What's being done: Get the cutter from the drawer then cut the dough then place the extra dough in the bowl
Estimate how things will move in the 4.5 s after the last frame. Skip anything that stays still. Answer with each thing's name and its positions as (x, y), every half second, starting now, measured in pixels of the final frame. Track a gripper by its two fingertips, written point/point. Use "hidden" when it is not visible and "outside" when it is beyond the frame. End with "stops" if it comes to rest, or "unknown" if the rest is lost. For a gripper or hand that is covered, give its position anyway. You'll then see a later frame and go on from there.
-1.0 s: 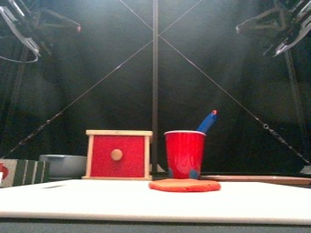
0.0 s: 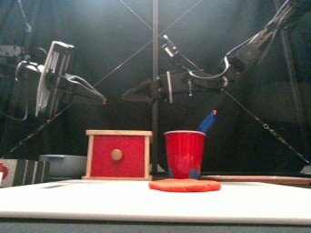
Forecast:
red drawer with wooden knob: (118, 157) (118, 157) (118, 157) (118, 157) (118, 157) (117, 157) (114, 156) (111, 156) (109, 156) (108, 156)
robot's left gripper: (102, 96)/(102, 95) (116, 134)/(116, 134) (108, 147)/(119, 130) (104, 161)/(122, 138) (112, 166)/(129, 145) (113, 167)/(126, 151) (107, 167)/(121, 150) (108, 166)/(124, 147) (103, 169)/(121, 149) (102, 170)/(119, 150)
robot's right gripper: (131, 89)/(131, 89) (109, 125)/(109, 125) (108, 131)/(108, 131) (107, 131)/(107, 131) (106, 131)/(106, 131) (106, 131)/(106, 131) (105, 133)/(105, 133) (107, 136)/(107, 136) stops

